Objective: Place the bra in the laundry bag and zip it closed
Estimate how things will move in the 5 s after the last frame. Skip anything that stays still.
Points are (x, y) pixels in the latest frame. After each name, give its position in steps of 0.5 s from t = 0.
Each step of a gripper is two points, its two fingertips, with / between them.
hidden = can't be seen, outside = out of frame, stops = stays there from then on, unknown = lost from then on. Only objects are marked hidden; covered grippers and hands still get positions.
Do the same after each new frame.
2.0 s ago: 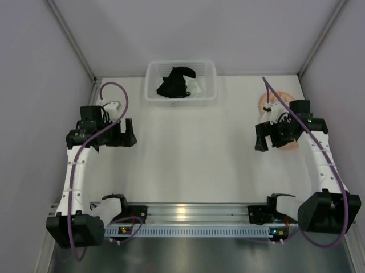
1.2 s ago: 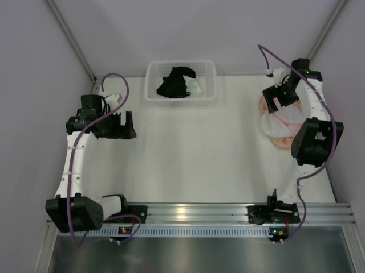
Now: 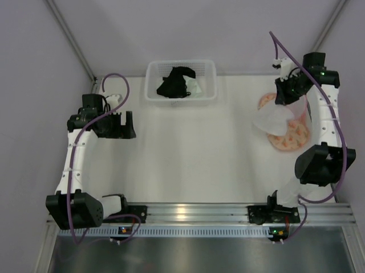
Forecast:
black bra: (176, 83) (176, 83) (176, 83) (176, 83) (176, 83) (176, 83) (176, 83) (176, 83) (176, 80) (176, 75) (176, 70)
white mesh laundry bag with pink zipper: (278, 115) (234, 138) (226, 139) (225, 139) (226, 137) (231, 132) (234, 128) stops
robot's left gripper: (117, 135)/(135, 136) (114, 135)/(133, 135) (123, 131)/(140, 134) (135, 124)/(148, 127) (133, 107)/(147, 110) (134, 105)/(147, 108) (137, 85)/(152, 88) (164, 82)/(173, 85) (167, 97)/(176, 99) (173, 96)/(173, 96) (171, 67)/(171, 67)
robot's right gripper: (275, 103)/(275, 103) (216, 133)/(216, 133) (186, 136)/(196, 130) (222, 122)/(233, 117) (224, 133)/(232, 129) (230, 125)/(230, 125) (235, 114)/(250, 111) (248, 105)/(265, 101) (250, 111)/(267, 108) stops

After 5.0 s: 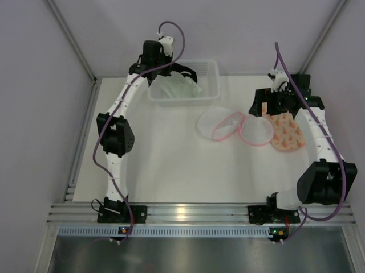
black bra: (176, 69) (177, 75) (178, 80) (180, 85) (180, 85) (180, 85) (177, 74) (173, 64) (168, 107) (157, 144) (145, 146)
robot's left gripper: (171, 70)/(171, 70) (171, 64)/(171, 64) (180, 98)/(180, 98) (177, 89)/(184, 92) (171, 78)/(184, 82) (178, 87)/(178, 87) (175, 62)/(175, 62) (172, 50)/(172, 50) (163, 101)/(163, 101) (150, 139)/(150, 139) (131, 133)/(135, 137)
robot's right gripper: (250, 112)/(267, 109) (249, 111)/(267, 108) (248, 114)/(265, 112) (247, 115)/(264, 112) (247, 116)/(264, 114) (248, 121)/(264, 119) (248, 121)/(264, 119) (249, 119)/(265, 116) (245, 123)/(260, 119) (238, 136)/(251, 130) (218, 147)/(227, 139)

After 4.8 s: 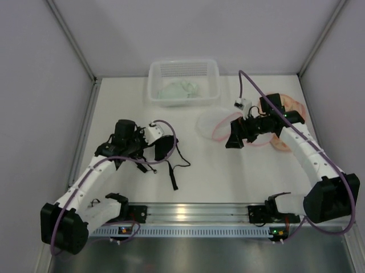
black bra: (152, 148) (134, 142) (133, 142) (133, 142) (131, 142) (137, 143) (139, 144) (139, 144) (139, 144) (142, 144) (146, 140)
robot's left gripper: (141, 140)/(143, 143) (114, 122)/(126, 129) (106, 137)/(119, 139) (105, 150)/(115, 153) (117, 161)/(121, 169) (128, 172)/(129, 181) (121, 158)/(122, 165) (122, 170)/(121, 178) (124, 174)/(124, 174) (125, 144)/(125, 144) (116, 100)/(116, 100)
robot's right gripper: (226, 146)/(236, 138) (204, 153)/(212, 146) (176, 158)/(181, 149) (164, 164)/(168, 157) (169, 159)/(169, 159) (182, 157)/(182, 157) (185, 157)/(185, 157) (187, 156)/(187, 156) (189, 157)/(189, 157) (192, 154)/(192, 154) (195, 156)/(195, 156)

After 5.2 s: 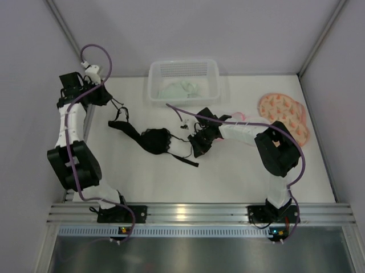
black bra: (147, 138) (143, 131) (144, 131) (145, 132) (150, 135) (159, 143) (168, 149) stops
robot's left gripper: (112, 97)/(112, 97) (109, 95)/(116, 93) (112, 107)/(123, 107) (126, 118)/(135, 118) (120, 131)/(131, 131) (113, 126)/(127, 126) (124, 117)/(134, 115) (136, 114)/(145, 113) (141, 109)/(141, 109) (138, 105)/(144, 105) (140, 109)/(144, 110)
robot's right gripper: (195, 156)/(195, 156) (197, 158)/(197, 158) (195, 158)/(195, 158) (185, 160)/(188, 156) (184, 165)/(184, 165) (208, 175)/(208, 175) (219, 185)/(221, 172) (227, 175)/(233, 157) (232, 167)/(242, 151) (236, 162)/(247, 148) (235, 159)/(246, 145)

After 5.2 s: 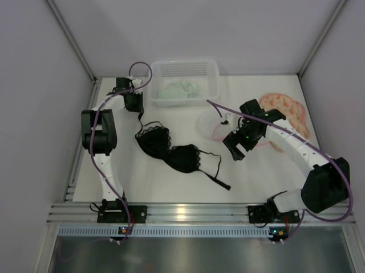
robot's left gripper: (141, 111)/(144, 111) (143, 104)/(143, 104) (152, 113)/(152, 113) (177, 135)/(177, 135) (183, 129)/(187, 133) (212, 164)/(212, 172) (236, 183)/(233, 191) (230, 184)/(228, 192) (226, 184)/(226, 184) (195, 144)/(195, 144) (170, 145)/(170, 145)
robot's right gripper: (235, 159)/(246, 145) (236, 158)/(248, 145) (235, 156)/(247, 144) (235, 155)/(248, 143) (239, 154)/(252, 142) (256, 135)/(271, 134) (265, 119)/(278, 123) (265, 118)/(278, 121) (264, 120)/(278, 123) (264, 125)/(277, 125) (255, 136)/(268, 134)

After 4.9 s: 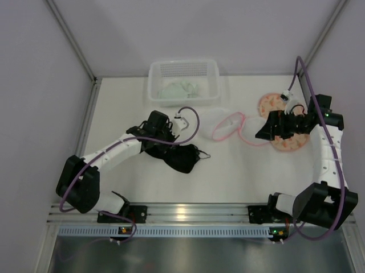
black bra: (169, 150) (165, 148) (165, 148) (165, 148) (165, 148) (168, 149) (176, 157) (169, 158) stops
robot's left gripper: (171, 145)/(171, 145) (161, 141)/(162, 142) (174, 134)/(178, 142) (188, 163)/(189, 170) (184, 163)/(185, 170) (186, 167)/(186, 167) (191, 151)/(191, 151) (156, 155)/(156, 155) (154, 148)/(158, 149) (151, 134)/(160, 140) (144, 131)/(154, 132)
robot's right gripper: (256, 136)/(269, 133) (253, 139)/(266, 135) (254, 140)/(267, 136) (254, 141)/(268, 137) (254, 143)/(268, 140) (254, 143)/(268, 139) (255, 142)/(269, 138) (255, 141)/(269, 138) (255, 141)/(269, 137) (252, 141)/(266, 137) (201, 139)/(210, 128)

